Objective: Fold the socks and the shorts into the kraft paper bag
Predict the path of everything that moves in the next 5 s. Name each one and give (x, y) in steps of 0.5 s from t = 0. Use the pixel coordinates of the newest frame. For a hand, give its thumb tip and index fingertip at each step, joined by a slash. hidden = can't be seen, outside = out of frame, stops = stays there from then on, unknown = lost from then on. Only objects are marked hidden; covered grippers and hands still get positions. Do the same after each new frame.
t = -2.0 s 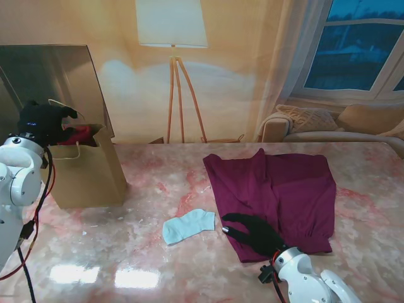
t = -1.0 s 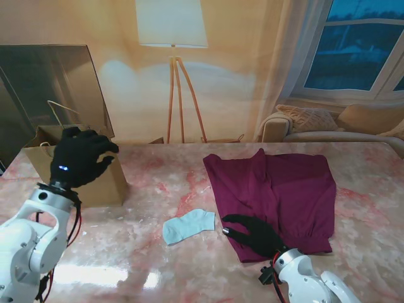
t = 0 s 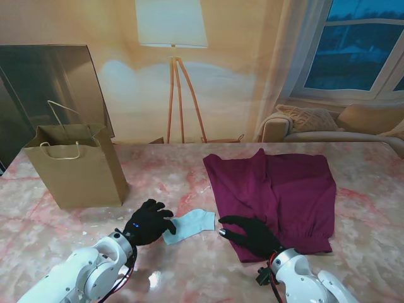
light blue sock: (187, 225) (166, 232) (158, 234) (158, 234) (158, 234) (157, 234) (156, 234) (159, 230) (158, 227) (152, 229) (148, 233)
left robot hand: (169, 226)/(174, 233) (147, 238)/(148, 237) (153, 236)/(151, 232) (172, 226)/(184, 218) (180, 233)/(193, 220) (179, 228)/(186, 224) (177, 224)/(180, 226) (176, 214)/(179, 216) (167, 208)/(172, 210) (153, 216)/(159, 218) (144, 234)/(148, 234)

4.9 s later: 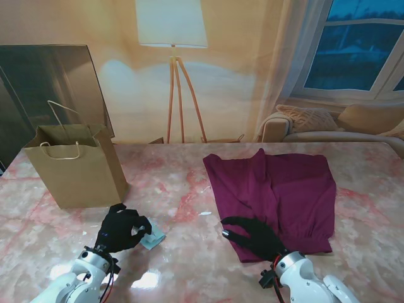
light blue sock: (148, 233) (147, 234) (145, 235) (144, 236) (142, 239) (142, 229) (128, 197) (103, 154) (79, 118) (73, 124) (67, 129)
left robot hand: (143, 231)/(150, 233) (145, 247)/(141, 240) (144, 244)/(140, 238) (139, 235)/(152, 220) (141, 237)/(149, 228) (142, 225)/(146, 218) (126, 193)/(129, 185) (101, 150)/(103, 141) (76, 114)/(78, 104) (70, 119)/(72, 110) (64, 125)/(65, 116)

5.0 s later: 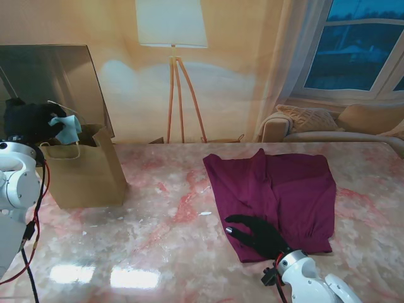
light blue sock: (67, 129) (73, 135) (80, 141) hidden hidden hidden hidden hidden hidden hidden hidden
purple shorts: (273, 203) (273, 203) (273, 203) (273, 203) (273, 203) (273, 203) (273, 203) (273, 203) (273, 203) (269, 207) (253, 217)
left robot hand: (64, 125)/(65, 116) (70, 130)/(70, 121) (75, 134)/(76, 125) (78, 131)/(76, 122) (99, 138)/(98, 126) (157, 187)/(159, 175) (201, 218)/(204, 206) (225, 231)/(227, 219) (241, 240)/(241, 229) (238, 244)/(233, 237) (204, 243)/(198, 237)
right robot hand: (227, 230)/(225, 220) (227, 229)/(226, 219) (228, 229)/(227, 219) (229, 229)/(228, 218) (228, 230)/(227, 219) (236, 228)/(235, 217) (246, 230)/(247, 220) (252, 233)/(254, 224) (256, 235)/(258, 225) (262, 235)/(265, 227) (270, 237)/(277, 233)

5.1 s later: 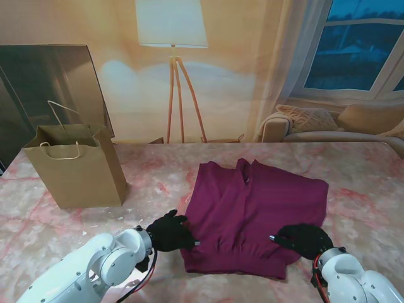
purple shorts: (250, 219) (243, 222) (236, 225) (232, 227) (229, 230) (220, 237) (219, 244) (228, 247) (228, 247) (228, 248) (233, 250)
left robot hand: (199, 243)/(193, 237) (201, 247)/(196, 240) (203, 252)/(200, 242) (204, 256)/(202, 245) (202, 258)/(198, 249) (181, 256)/(177, 247) (161, 252)/(158, 241) (166, 249)/(163, 241) (174, 256)/(171, 246) (163, 257)/(158, 249) (155, 246)/(150, 242)
right robot hand: (271, 237)/(278, 234) (253, 233)/(259, 228) (235, 229)/(238, 222) (221, 223)/(223, 215) (217, 218)/(219, 207) (230, 224)/(236, 218) (250, 237)/(260, 231) (254, 248)/(264, 240) (234, 229)/(240, 220) (244, 232)/(252, 226) (253, 238)/(262, 233)

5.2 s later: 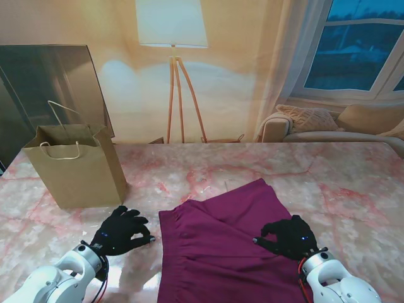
purple shorts: (235, 251) (236, 251) (236, 251) (237, 251) (237, 252) (237, 251) (237, 252) (235, 250) (226, 239) (217, 228) (214, 231)
left robot hand: (154, 239)/(149, 235) (160, 231)/(157, 223) (167, 224)/(165, 210) (172, 219)/(172, 204) (173, 221)/(176, 216) (175, 225)/(179, 221) (171, 225)/(175, 220) (167, 220)/(171, 215) (161, 198)/(165, 193) (154, 176)/(159, 171) (149, 180)/(154, 175)
right robot hand: (254, 240)/(263, 234) (252, 225)/(257, 214) (250, 210)/(251, 194) (248, 197)/(247, 177) (249, 193)/(248, 174) (251, 193)/(246, 179) (253, 194)/(249, 181) (257, 191)/(252, 180) (261, 174)/(257, 162) (266, 156)/(262, 144) (269, 175)/(265, 165)

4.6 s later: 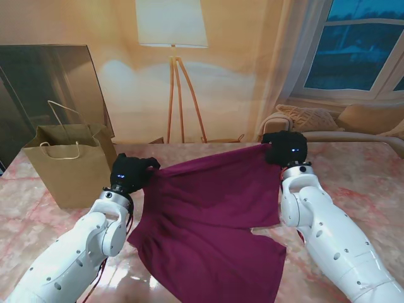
purple shorts: (215, 226) (213, 232) (211, 242) (208, 251) (207, 253) (203, 255) (201, 256) (201, 256) (205, 255) stops
left robot hand: (153, 173)/(158, 167) (147, 182)/(153, 177) (142, 193)/(148, 188) (137, 208)/(143, 204) (133, 225)/(140, 222) (129, 244)/(134, 231) (136, 246)/(135, 234) (147, 239)/(140, 234) (152, 250)/(145, 243) (148, 243)/(148, 226) (141, 242)/(142, 215)
right robot hand: (267, 153)/(263, 141) (270, 181)/(265, 170) (268, 215)/(263, 205) (250, 262)/(244, 252) (238, 298)/(232, 288) (236, 302)/(230, 297) (237, 288)/(232, 283) (240, 265)/(237, 258) (241, 249)/(240, 241) (242, 243)/(242, 234) (242, 242)/(242, 234)

